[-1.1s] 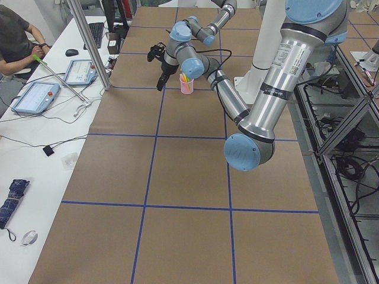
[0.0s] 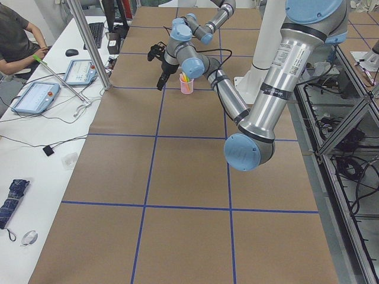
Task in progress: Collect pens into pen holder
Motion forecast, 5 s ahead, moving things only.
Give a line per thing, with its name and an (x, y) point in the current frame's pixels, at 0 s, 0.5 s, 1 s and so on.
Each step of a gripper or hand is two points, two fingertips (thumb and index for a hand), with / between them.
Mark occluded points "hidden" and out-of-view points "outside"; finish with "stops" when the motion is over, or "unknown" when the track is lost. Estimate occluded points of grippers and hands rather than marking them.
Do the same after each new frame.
hand on the left: (43, 50)/(45, 54) (43, 50)/(46, 54) (44, 50)/(47, 53) (43, 51)/(46, 55) (42, 54)/(45, 57) (41, 56)/(44, 58) stops
robot's left gripper: (160, 90)/(167, 78) (160, 89)/(167, 78) (160, 90)/(167, 78) (161, 92)/(168, 80) (162, 92)/(168, 81) (162, 93)/(169, 81) (162, 94)/(168, 83) (160, 109)/(166, 97) (156, 136)/(162, 123) (157, 160)/(162, 143) (166, 183)/(171, 164)
robot's right gripper: (185, 70)/(185, 69) (177, 62)/(178, 60) (176, 60)/(176, 59) (179, 62)/(180, 62) (181, 65)/(182, 64) (181, 67)/(182, 65) (181, 67)/(183, 62) (176, 55)/(178, 48) (172, 38)/(174, 31) (173, 17)/(174, 11) (179, 9)/(179, 4)

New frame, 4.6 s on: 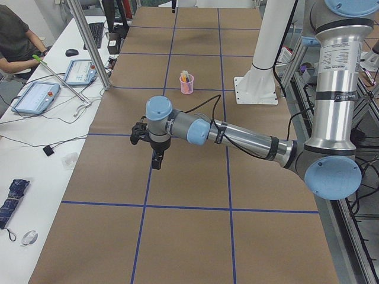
hand on the left: (40, 58)/(43, 60) (40, 58)/(43, 60) (40, 58)/(43, 60) (40, 58)/(43, 60) (39, 57)/(41, 60) (36, 55)/(38, 60) (34, 53)/(36, 60) (35, 54)/(39, 61) (37, 56)/(44, 63) stops
robot's left gripper: (158, 167)/(164, 149) (168, 186)/(172, 166) (163, 193)/(166, 172) (156, 205)/(159, 185) (156, 199)/(159, 179) (161, 203)/(163, 182) (161, 200)/(163, 179) (160, 198)/(161, 178) (159, 200)/(162, 180) (159, 205)/(164, 185) (162, 206)/(167, 186)
robot's right gripper: (174, 14)/(175, 8) (180, 9)/(180, 4) (183, 9)/(184, 4) (184, 9)/(185, 4) (184, 9)/(185, 4) (185, 9)/(187, 5) stops

